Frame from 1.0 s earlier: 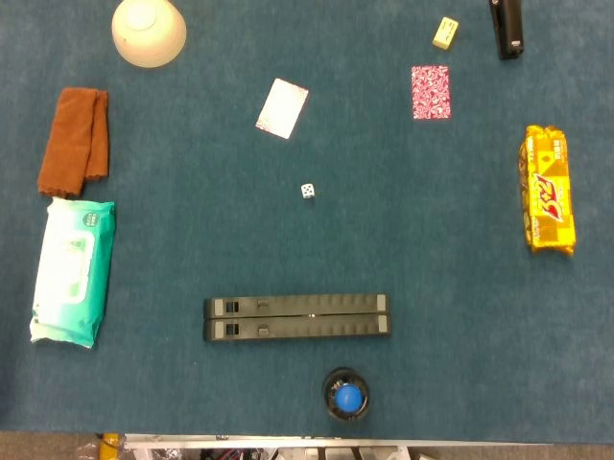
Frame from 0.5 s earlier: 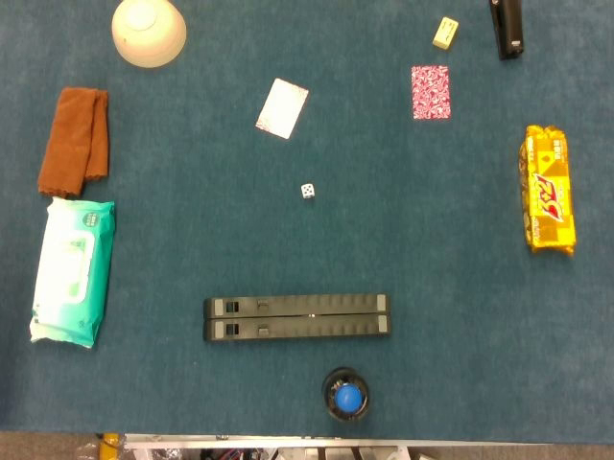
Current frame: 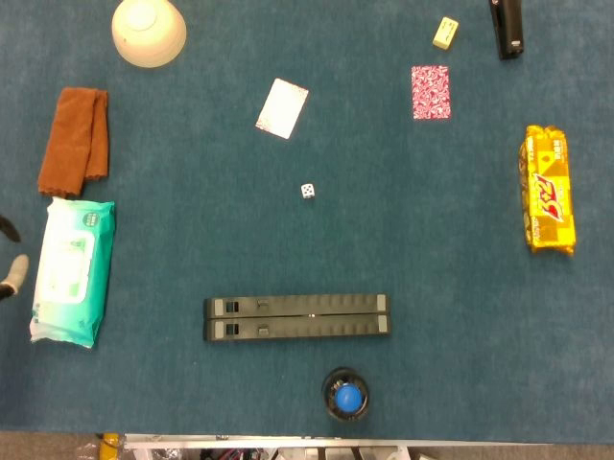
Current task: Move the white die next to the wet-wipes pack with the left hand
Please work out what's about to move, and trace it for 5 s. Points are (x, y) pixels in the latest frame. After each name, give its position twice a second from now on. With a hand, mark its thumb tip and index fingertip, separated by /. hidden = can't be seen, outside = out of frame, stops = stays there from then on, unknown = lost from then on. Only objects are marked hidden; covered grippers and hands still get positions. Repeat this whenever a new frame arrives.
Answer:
left robot hand: (23, 258)/(18, 239) (99, 241)/(98, 219) (176, 236)/(182, 207) (232, 219)/(243, 190) (263, 209)/(274, 182) (284, 205)/(296, 179) (299, 201)/(310, 177) (307, 203)/(318, 179) (309, 199)/(319, 178) (306, 196)/(311, 181) (304, 195)/(307, 180)

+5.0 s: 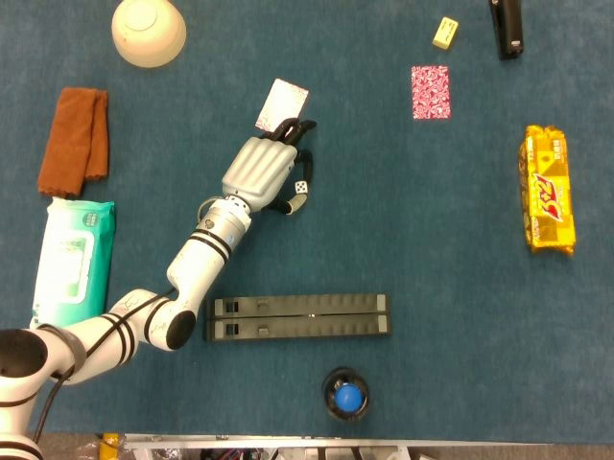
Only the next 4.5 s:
white die: (301, 187) (302, 188) (290, 165) (212, 181) (213, 187) (214, 229) (187, 279) (169, 301) stops
left robot hand: (304, 195)/(307, 180) (305, 196)/(309, 180) (293, 173)/(296, 158) (215, 190)/(218, 172) (217, 196)/(219, 178) (204, 201)/(193, 169) (192, 203)/(185, 169) (178, 204)/(178, 172) (126, 207)/(126, 176) (23, 223)/(17, 193)

